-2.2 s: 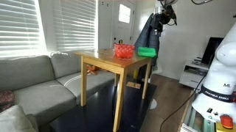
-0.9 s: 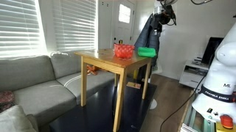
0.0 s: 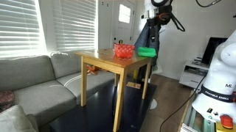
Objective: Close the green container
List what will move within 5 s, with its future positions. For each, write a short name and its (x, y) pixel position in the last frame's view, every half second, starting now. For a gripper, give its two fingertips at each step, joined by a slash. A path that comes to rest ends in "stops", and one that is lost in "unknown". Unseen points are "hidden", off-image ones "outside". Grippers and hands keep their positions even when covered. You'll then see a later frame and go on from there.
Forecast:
gripper: (152, 40)/(153, 42) (151, 40)/(153, 43) (151, 41)/(153, 45) (150, 45)/(150, 51) (148, 45)/(147, 52) (148, 45)/(147, 52) (148, 46)/(147, 54) (148, 46)/(146, 54) (147, 46)/(145, 55) (146, 46)/(144, 55) (146, 45)/(144, 53)

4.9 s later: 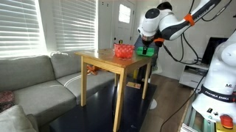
green container with hinged lid: (145, 51) (145, 51) (145, 51) (145, 50) (145, 49) (146, 49) (146, 48) stops
gripper: (146, 45)/(144, 54) (146, 43)/(143, 52) (146, 40)/(144, 49) (146, 37)/(143, 46) (146, 35)/(144, 44) (147, 33)/(145, 42) (147, 31)/(145, 41) (148, 30)/(146, 40) (149, 30)/(147, 39) (150, 29)/(147, 38) (151, 29)/(149, 38)

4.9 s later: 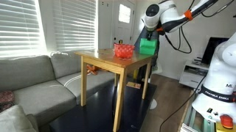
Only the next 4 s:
gripper: (151, 29)/(149, 38) (153, 29)/(150, 38) (151, 27)/(147, 36) (150, 28)/(147, 37) (149, 29)/(146, 38) (151, 31)/(148, 40) (152, 33)/(150, 41) (153, 33)/(150, 41) (152, 35)/(148, 42)

